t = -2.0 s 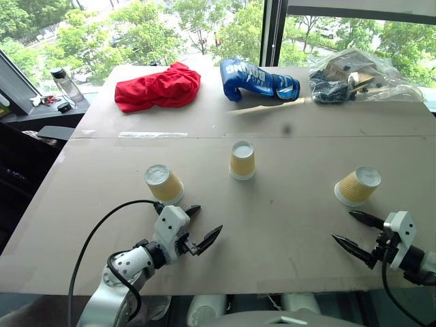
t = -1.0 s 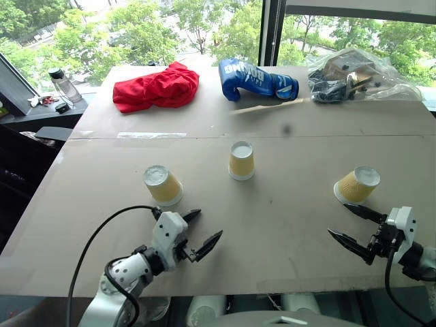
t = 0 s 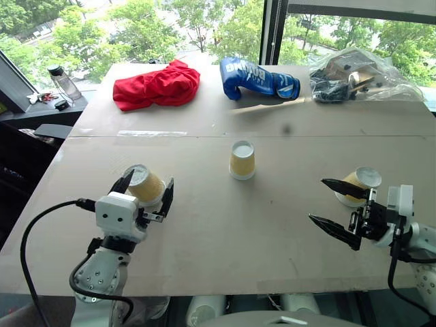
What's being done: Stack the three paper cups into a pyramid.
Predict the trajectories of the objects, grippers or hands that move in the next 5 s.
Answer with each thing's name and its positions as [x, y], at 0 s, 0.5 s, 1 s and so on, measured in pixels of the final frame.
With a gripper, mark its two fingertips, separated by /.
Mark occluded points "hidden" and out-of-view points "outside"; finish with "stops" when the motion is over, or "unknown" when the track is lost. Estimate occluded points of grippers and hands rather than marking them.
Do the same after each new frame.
yellow paper cup: [145, 186] [143, 183] [142, 181] [148, 181] [208, 174] [246, 190] [241, 192] stops
yellow paper cup: [242, 161] [242, 161] [242, 161] [242, 161] [242, 161] [242, 161] [242, 161] [242, 161] [242, 161] [238, 159] [276, 163]
left gripper: [134, 169]/[172, 178] [121, 167]/[159, 171] [127, 167]/[163, 168] [133, 165]/[157, 166] [202, 155]/[220, 166] [249, 168]/[259, 188] [238, 164]/[252, 193] [195, 157]/[210, 185] [173, 156]/[189, 183] [174, 151]/[191, 178] [204, 149]/[216, 181]
right gripper: [321, 181]/[308, 215] [317, 177]/[305, 214] [315, 175]/[304, 215] [313, 176]/[303, 217] [319, 174]/[307, 213] [328, 174]/[313, 211] [322, 164]/[305, 200] [275, 134]/[259, 159] [248, 138]/[236, 161] [240, 140]/[230, 157] [282, 143]/[269, 160]

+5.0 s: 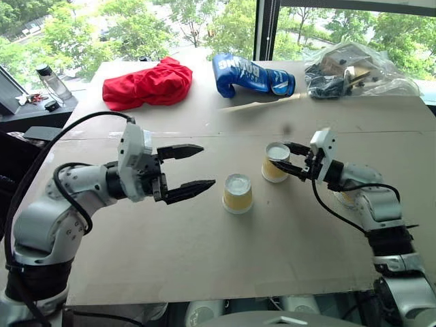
yellow paper cup: [276, 163] [277, 187] [270, 193] stops
yellow paper cup: [355, 186] [354, 180] [350, 186] [351, 187] [354, 189] [352, 189] [350, 188] [349, 187] [319, 154] [275, 162] [262, 171]
left gripper: [204, 149]/[216, 181] [209, 153]/[217, 187] [207, 161]/[213, 196] [206, 161]/[212, 196] [229, 147]/[233, 185] [236, 146]/[238, 184] [243, 144]/[244, 182] [244, 144]/[245, 182] [227, 147]/[230, 181] [211, 158]/[216, 192] [206, 163]/[212, 198]
right gripper: [282, 143]/[269, 160] [282, 166]/[270, 185] [275, 173]/[264, 195] [282, 165]/[270, 196] [361, 148]/[335, 174] [363, 157]/[333, 175] [364, 167]/[332, 176] [365, 171]/[336, 175] [336, 133]/[307, 146] [287, 137]/[261, 161] [272, 145]/[250, 174]

